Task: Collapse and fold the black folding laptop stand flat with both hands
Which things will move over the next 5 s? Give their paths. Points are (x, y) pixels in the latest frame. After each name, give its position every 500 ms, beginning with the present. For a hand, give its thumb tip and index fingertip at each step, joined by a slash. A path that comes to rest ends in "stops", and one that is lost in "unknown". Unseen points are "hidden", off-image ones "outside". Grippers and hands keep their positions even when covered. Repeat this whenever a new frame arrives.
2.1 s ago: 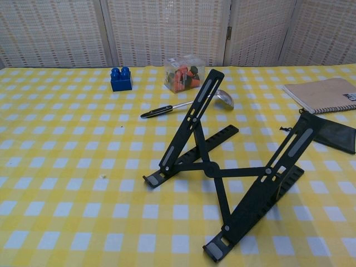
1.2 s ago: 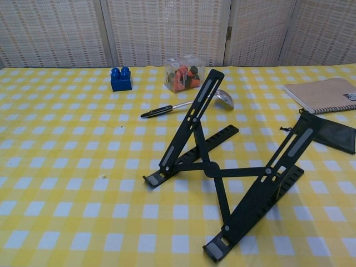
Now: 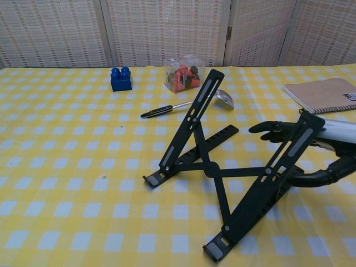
black folding laptop stand: (228, 168) (214, 159) (188, 143) (179, 147) (173, 151) (170, 153) (171, 152) (171, 153) (170, 155) stops
right robot hand: (285, 180)/(249, 131) (240, 157)/(209, 107) (202, 133)/(176, 83) (198, 156)/(156, 99) (205, 187)/(145, 118) (212, 197)/(146, 119) (241, 182)/(174, 108) (260, 174)/(200, 116) (246, 172)/(193, 132) (243, 173)/(191, 147) (242, 168)/(191, 147)

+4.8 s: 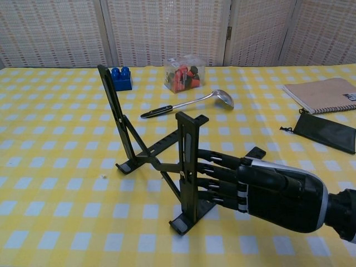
black folding laptop stand: (170, 157) (170, 157) (170, 157) (170, 157) (170, 157) (169, 158) (160, 160) (154, 164) stops
left robot hand: outside outside (0, 101)/(16, 85) (55, 121)/(80, 107) (84, 120)/(110, 112) (101, 120)/(128, 117) (85, 124)/(114, 122) (68, 139)/(102, 128) (70, 157)/(92, 136) (80, 161)/(101, 140) (88, 161)/(118, 145)
right robot hand: (237, 173)/(190, 153) (250, 161)/(192, 137) (288, 172)/(226, 126) (294, 176)/(237, 131) (296, 174)/(241, 131) (297, 173)/(244, 132) (295, 176)/(242, 134) (295, 176)/(240, 133) (291, 164)/(239, 115) (283, 110)/(243, 54) (284, 119)/(244, 65)

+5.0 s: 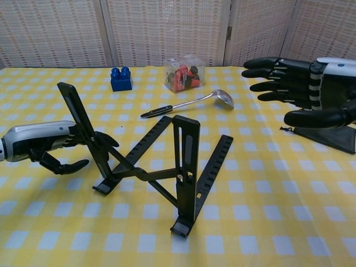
black folding laptop stand: (154, 164) (150, 165) (149, 166) (149, 167) (149, 167) (149, 167) (157, 156) (161, 172) (161, 172) (161, 172) (158, 171)
left robot hand: (88, 161)/(118, 145) (87, 162)/(117, 147) (81, 164)/(112, 143) (63, 162)/(97, 135) (39, 161)/(75, 133) (29, 159)/(65, 128) (21, 151)/(57, 120) (25, 142)/(61, 113) (46, 149)/(80, 112) (60, 153)/(93, 113) (55, 155)/(88, 114)
right robot hand: (284, 119)/(244, 65) (284, 122)/(243, 69) (284, 144)/(241, 86) (275, 186)/(230, 118) (214, 205)/(182, 127) (179, 192)/(157, 122) (201, 132)/(200, 72) (274, 88)/(274, 5) (255, 132)/(250, 104) (234, 154)/(229, 139) (214, 156)/(209, 143)

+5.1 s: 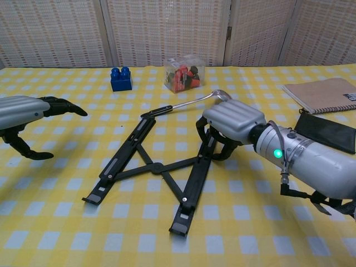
black folding laptop stand: (157, 171) (130, 174) (130, 174) (131, 174) (134, 176) (136, 177) (133, 177) (127, 179) (125, 181) stops
left robot hand: (53, 156)/(87, 115) (56, 146)/(88, 105) (75, 143)/(109, 98) (95, 148)/(129, 103) (101, 151)/(135, 107) (102, 152)/(136, 108) (101, 155)/(136, 110) (106, 161)/(145, 115) (111, 166)/(152, 119) (84, 143)/(115, 89) (62, 140)/(89, 85)
right robot hand: (210, 156)/(205, 144) (184, 154)/(178, 139) (186, 143)/(180, 127) (190, 167)/(183, 151) (189, 176)/(182, 161) (186, 186)/(178, 171) (177, 186)/(170, 173) (164, 184)/(155, 169) (155, 186)/(147, 172) (152, 185)/(105, 146) (152, 198)/(84, 173)

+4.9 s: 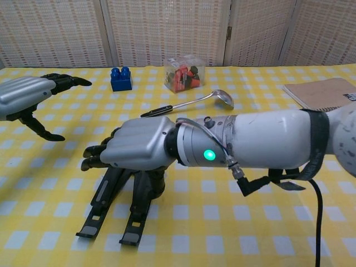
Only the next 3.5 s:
black folding laptop stand: (124, 181) (124, 181) (122, 180) (125, 178) (127, 174) (130, 177) (132, 180) (132, 180)
left robot hand: (65, 139)/(91, 84) (53, 145)/(79, 90) (50, 148)/(76, 93) (50, 150)/(77, 96) (52, 149)/(79, 94) (32, 140)/(57, 81) (17, 132)/(40, 71) outside
right robot hand: (152, 196)/(83, 169) (152, 209)/(87, 191) (145, 205)/(90, 191) (139, 199)/(101, 188) (140, 195)/(107, 184) (190, 163)/(146, 125) (227, 140)/(176, 81) outside

